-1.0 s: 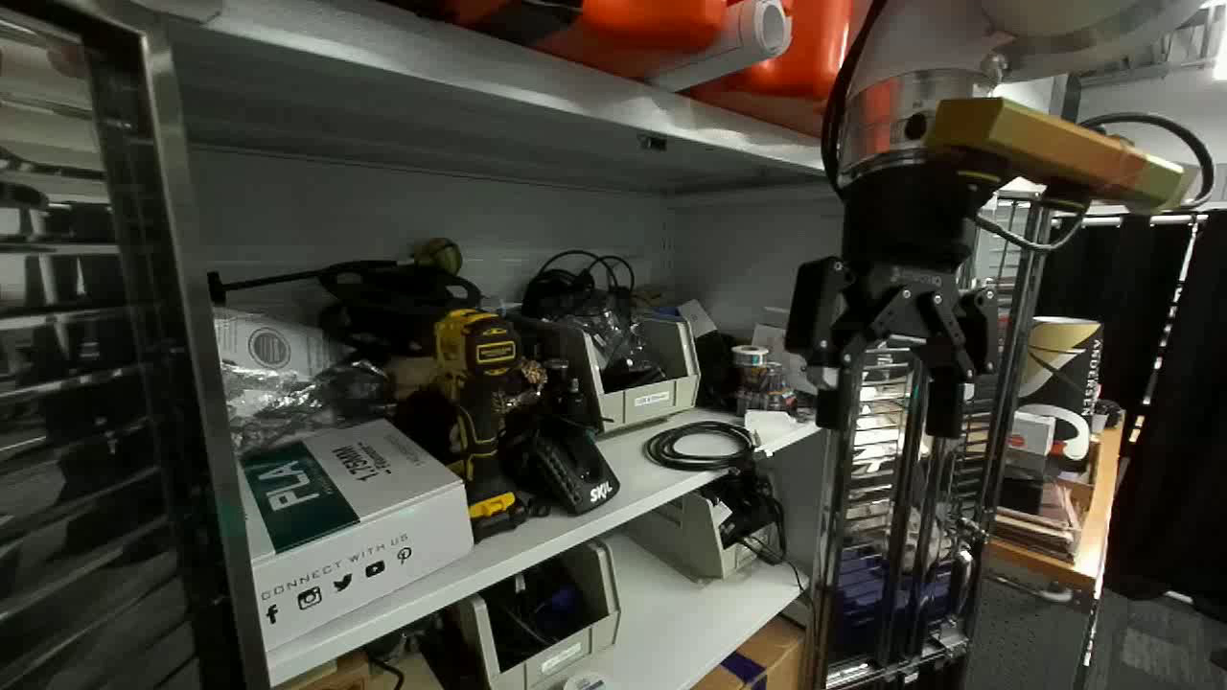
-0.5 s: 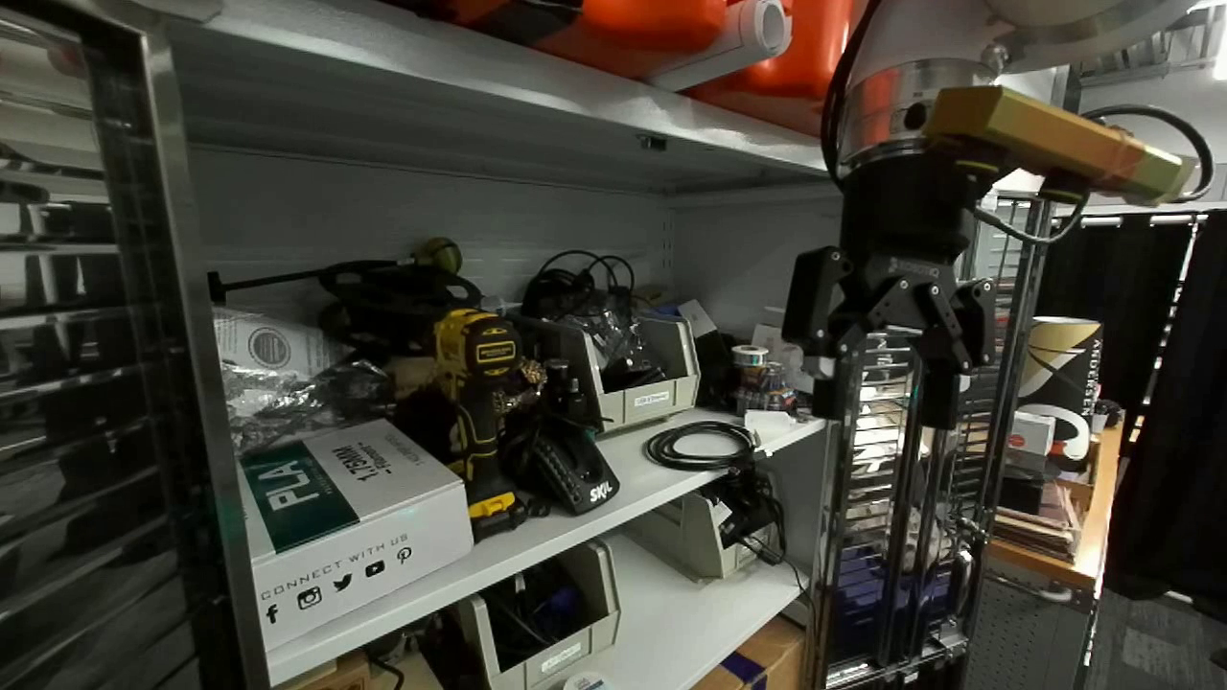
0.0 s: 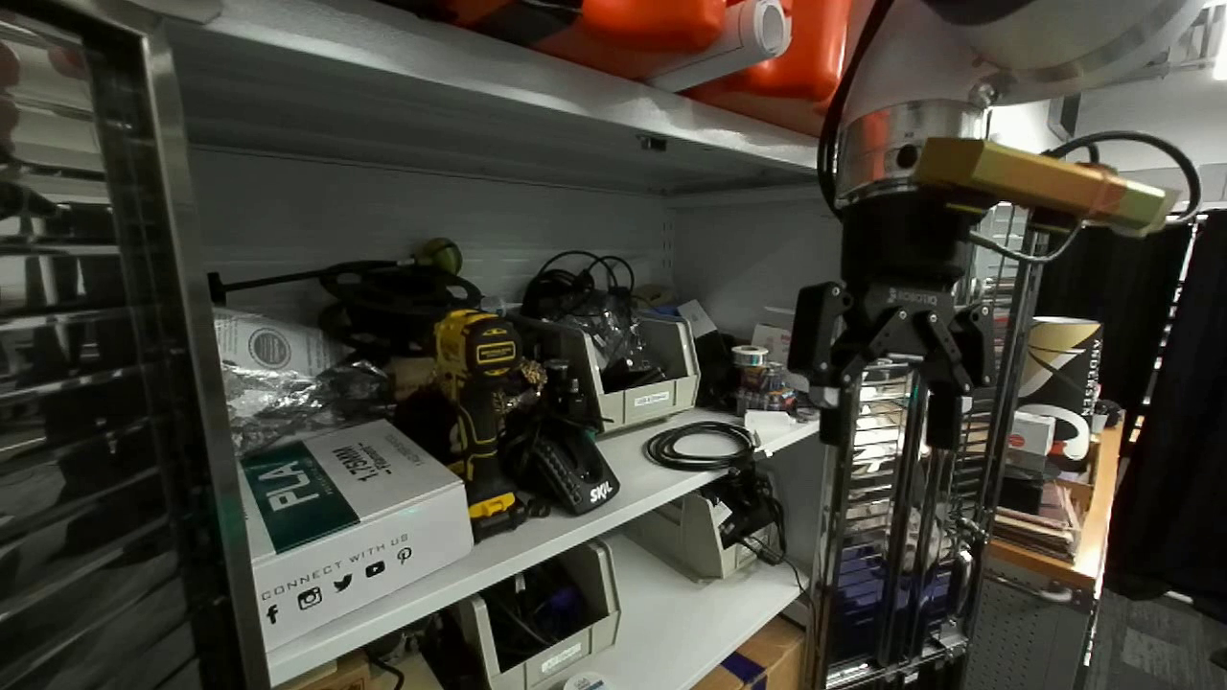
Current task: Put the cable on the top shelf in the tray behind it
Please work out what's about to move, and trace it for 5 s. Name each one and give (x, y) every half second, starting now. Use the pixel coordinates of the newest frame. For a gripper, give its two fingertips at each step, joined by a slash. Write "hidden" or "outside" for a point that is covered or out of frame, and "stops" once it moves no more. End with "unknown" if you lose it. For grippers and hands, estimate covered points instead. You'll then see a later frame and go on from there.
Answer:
coiled black cable: (700, 447) (700, 447) (700, 447) (700, 447) (700, 447) (700, 447) (701, 449) (712, 466) (723, 483) (734, 479) (729, 376)
gripper: (939, 446)/(840, 445) (935, 501)/(845, 510) (888, 486)/(812, 493) (850, 483)/(780, 480) (808, 457)/(744, 446) (788, 460)/(727, 444) (773, 471)/(712, 455) (750, 474)/(710, 463) (752, 490)/(738, 487) (796, 492)/(781, 490) (781, 386)/(768, 384)

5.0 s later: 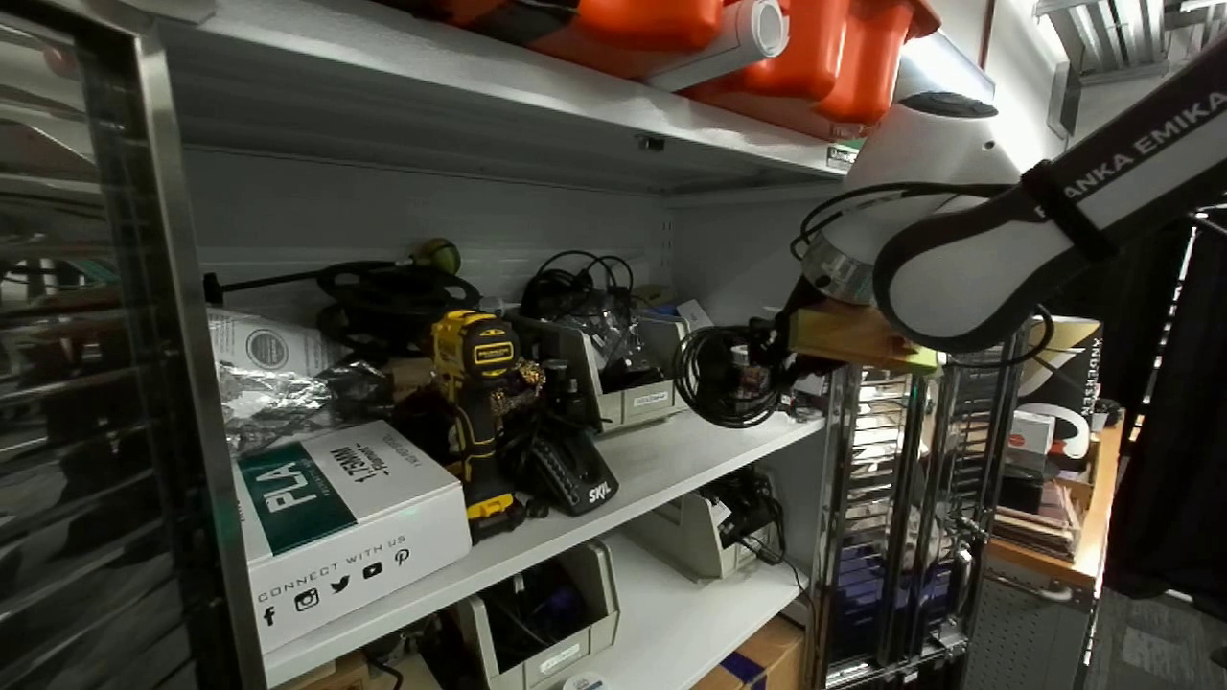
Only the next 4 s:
coiled black cable: (729, 376) (700, 331) (654, 303) (627, 315) (618, 335) stops
gripper: (781, 386)/(768, 384) (749, 337)/(737, 336) (698, 311)/(687, 310) (664, 325)/(654, 324) (662, 327)/(626, 326) (676, 361)/(620, 361) (718, 463)/(649, 468) (856, 528)/(769, 535) (1029, 511)/(940, 511)

